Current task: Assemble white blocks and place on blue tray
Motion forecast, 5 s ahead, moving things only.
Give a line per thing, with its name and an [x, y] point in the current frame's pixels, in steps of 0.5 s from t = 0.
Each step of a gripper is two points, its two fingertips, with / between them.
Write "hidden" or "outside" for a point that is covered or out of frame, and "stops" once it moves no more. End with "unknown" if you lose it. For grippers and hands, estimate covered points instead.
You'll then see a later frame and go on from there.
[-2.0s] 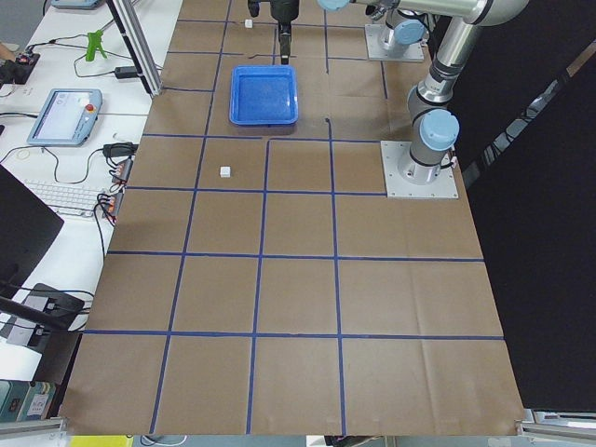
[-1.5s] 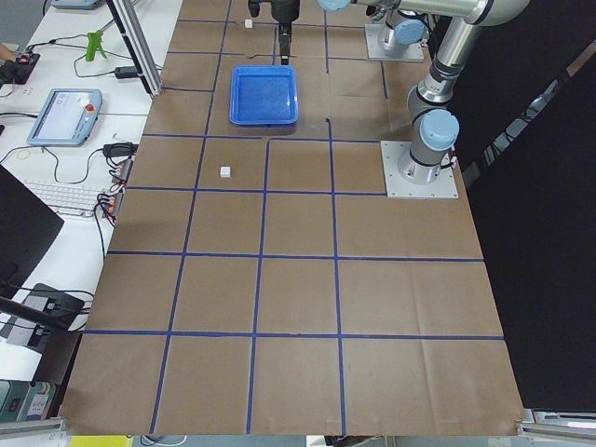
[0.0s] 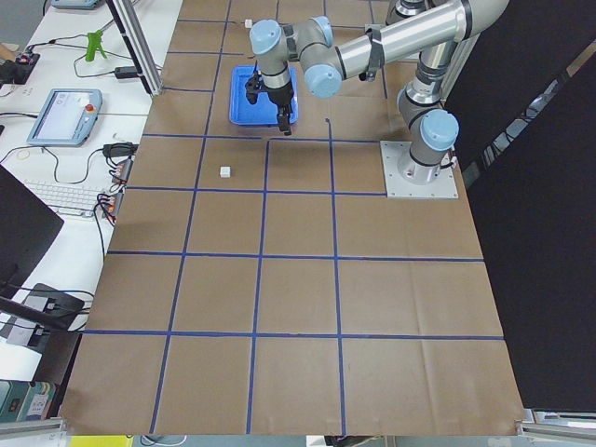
white block: [225, 172] [225, 172] [225, 172] [225, 172] [225, 172] [225, 172] [226, 163] [227, 152] [227, 142] [240, 124] [255, 104]
robot's left gripper: [289, 136]/[290, 116] [285, 157]/[293, 139] [263, 167]/[281, 152] [234, 170]/[258, 162] [222, 166]/[247, 165] [217, 168]/[242, 169] [218, 169]/[239, 170] [223, 169]/[232, 170] [223, 146]/[232, 147] [239, 107]/[247, 108] [257, 94]/[265, 94]
robot's right gripper: outside outside outside outside outside [258, 8]/[240, 7] [256, 16]/[239, 14] [258, 20]/[241, 20] [257, 23]/[243, 22] [254, 23]/[246, 23] [251, 18]/[244, 18]

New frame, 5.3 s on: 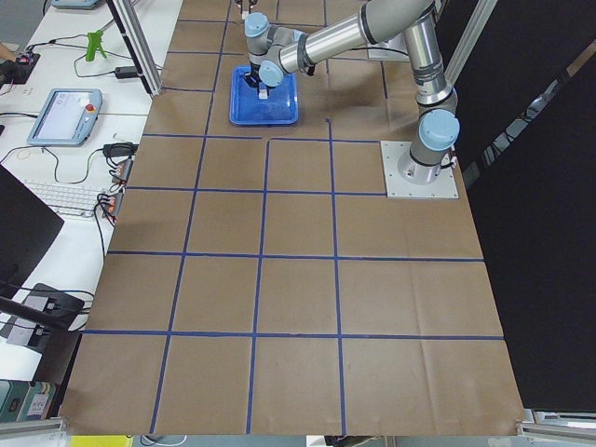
white block: [246, 16] [250, 15] [255, 15] [256, 23] [257, 31] [257, 45] [257, 71] [259, 83] [262, 90] [264, 92] [266, 94]
robot's left gripper: [262, 94]/[270, 94] [266, 97]/[274, 97] [267, 98]/[276, 97] [260, 94]/[280, 93] [262, 78]/[284, 76] [279, 59]/[303, 55] [293, 47]/[317, 39] [298, 47]/[315, 33] [290, 44]/[294, 26] [285, 45]/[285, 26] [276, 57]/[275, 37]
robot's right gripper: [250, 12]/[243, 11] [251, 8]/[243, 8] [261, 16]/[253, 16] [264, 23]/[256, 23] [265, 33]/[257, 33] [261, 50]/[253, 49] [261, 74]/[253, 73] [265, 88]/[257, 86] [269, 92]/[261, 91] [271, 93]/[264, 92] [273, 95]/[265, 94]

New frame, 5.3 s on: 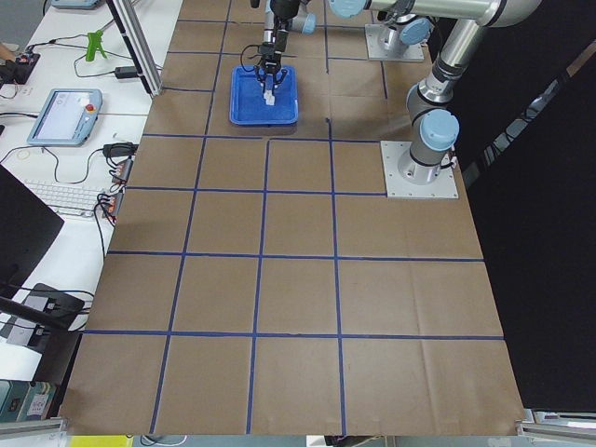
robot's left gripper: [278, 59]/[277, 39] [288, 57]/[288, 37] stops
robot's right gripper: [274, 95]/[266, 94] [275, 96]/[267, 95] [276, 96]/[269, 95] [277, 96]/[269, 95] [276, 96]/[268, 95] [277, 96]/[269, 95] [277, 96]/[269, 95] [277, 96]/[269, 95] [280, 96]/[266, 94] [280, 90]/[261, 87] [277, 68]/[257, 64]

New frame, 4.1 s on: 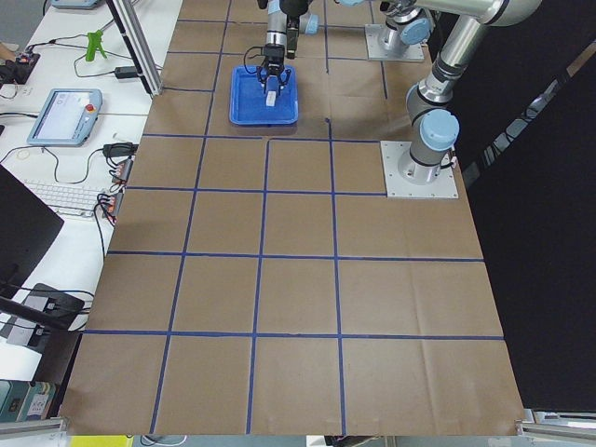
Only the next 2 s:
robot's right gripper: [280, 96]/[266, 94] [280, 88]/[260, 85] [277, 64]/[257, 60] [269, 35]/[253, 27] [270, 5]/outside

